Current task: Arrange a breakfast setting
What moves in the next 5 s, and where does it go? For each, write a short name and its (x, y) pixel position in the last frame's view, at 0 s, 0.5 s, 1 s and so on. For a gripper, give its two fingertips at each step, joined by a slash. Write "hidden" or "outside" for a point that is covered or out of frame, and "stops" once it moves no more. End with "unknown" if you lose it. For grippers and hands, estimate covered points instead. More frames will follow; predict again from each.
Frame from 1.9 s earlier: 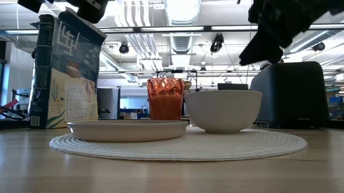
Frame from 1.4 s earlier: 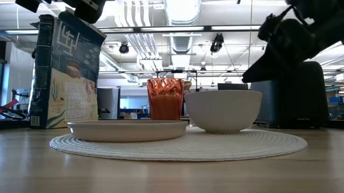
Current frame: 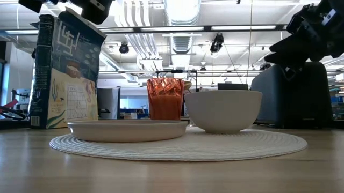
robot's left gripper: outside outside (133, 17)/(130, 6) (77, 59)/(78, 48) (32, 58)/(35, 55) (20, 59)/(25, 57) (15, 66)/(21, 66) (19, 69)/(29, 70) (23, 72)/(40, 74) (22, 65)/(40, 66) (24, 68)/(47, 71)

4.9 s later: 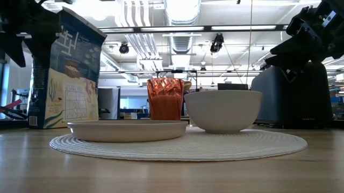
blue cereal box: (66, 72) (69, 72) (72, 73) (72, 73) (72, 73) (72, 73) (72, 73) (72, 73) (73, 73) (76, 73) (80, 73)
robot's left gripper: (24, 66)/(45, 69) (24, 71)/(49, 74) (45, 67)/(68, 70) (61, 66)/(84, 65) (40, 65)/(67, 70) (38, 70)/(68, 76) (44, 73)/(74, 78) (51, 78)/(79, 82) (54, 85)/(80, 87) (61, 92)/(79, 92) (66, 90)/(82, 91)

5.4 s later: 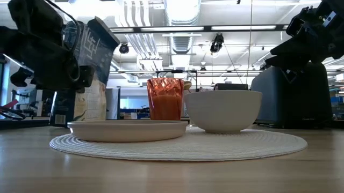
blue cereal box: (83, 73) (92, 60) (88, 41) (70, 26) (66, 14) (82, 0) (110, 0) (122, 8) (144, 6) (164, 4) (178, 2)
robot's left gripper: (69, 90)/(84, 90) (77, 67)/(90, 69) (66, 38)/(75, 36) (37, 10)/outside outside outside outside outside outside outside outside

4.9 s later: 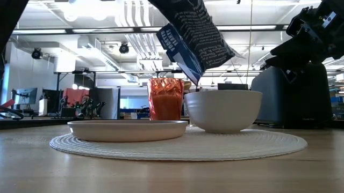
blue cereal box: (175, 3) (193, 0) (192, 0) (192, 4) (194, 10) (194, 14) (193, 14) (199, 14) (197, 15) (194, 16) (196, 14)

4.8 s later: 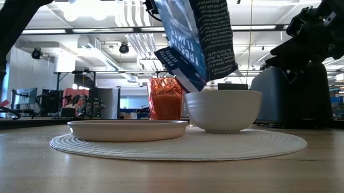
blue cereal box: (193, 17) (201, 10) (192, 11) (186, 12) (184, 11) (182, 11) (180, 9) (157, 8) (122, 7) (86, 5) (78, 25)
robot's left gripper: outside outside outside outside outside outside outside outside outside outside (23, 3)/outside

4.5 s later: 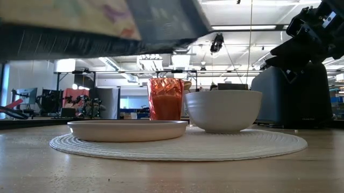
blue cereal box: (86, 5) (78, 25) (71, 44) (67, 58) (65, 67) (65, 71) (66, 73) (66, 75) stops
robot's left gripper: outside (23, 3)/outside (38, 43)/(46, 42) (42, 66)/(52, 66) (51, 76)/(62, 77) (57, 80)/(67, 81) (56, 87)/(69, 88) (52, 91)/(68, 92) (48, 94)/(72, 97) (47, 98)/(71, 103) (44, 104)/(67, 110)

